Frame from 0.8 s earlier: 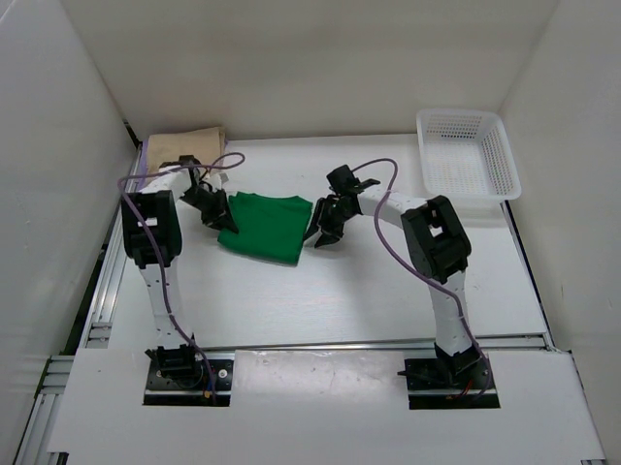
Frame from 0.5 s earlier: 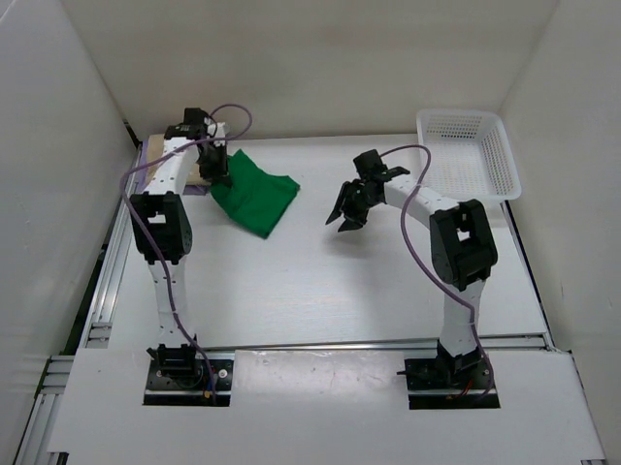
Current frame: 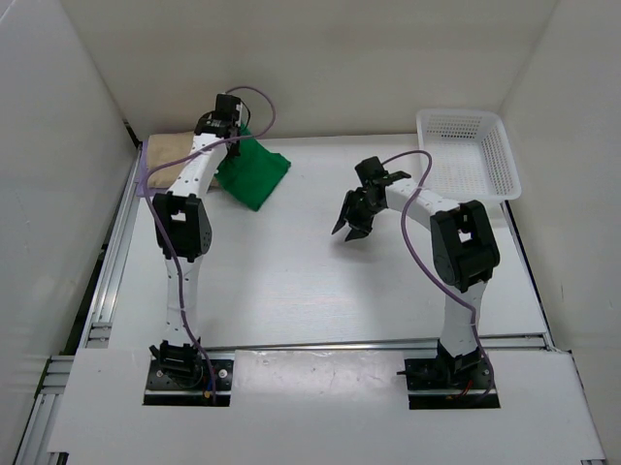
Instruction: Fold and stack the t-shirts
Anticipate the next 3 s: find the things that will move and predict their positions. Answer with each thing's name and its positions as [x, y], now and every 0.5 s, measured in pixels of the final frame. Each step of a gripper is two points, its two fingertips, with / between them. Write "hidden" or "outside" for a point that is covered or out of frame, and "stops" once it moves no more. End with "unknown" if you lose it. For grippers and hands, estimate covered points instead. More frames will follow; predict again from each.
folded green t-shirt: [250, 171] [225, 153] [190, 143] [180, 158] stops
robot's left gripper: [224, 156]/[224, 156] [197, 139]/[197, 139] [160, 137]/[161, 137] [139, 169]/[163, 164] [126, 166]/[158, 160] [152, 292]/[187, 287] [145, 316]/[182, 309]
robot's right gripper: [334, 232]/[345, 239] [339, 242]/[351, 248] [340, 243]/[352, 249] [340, 239]/[353, 244] [348, 239]/[366, 246] [378, 278]/[409, 290] [390, 301]/[418, 316]

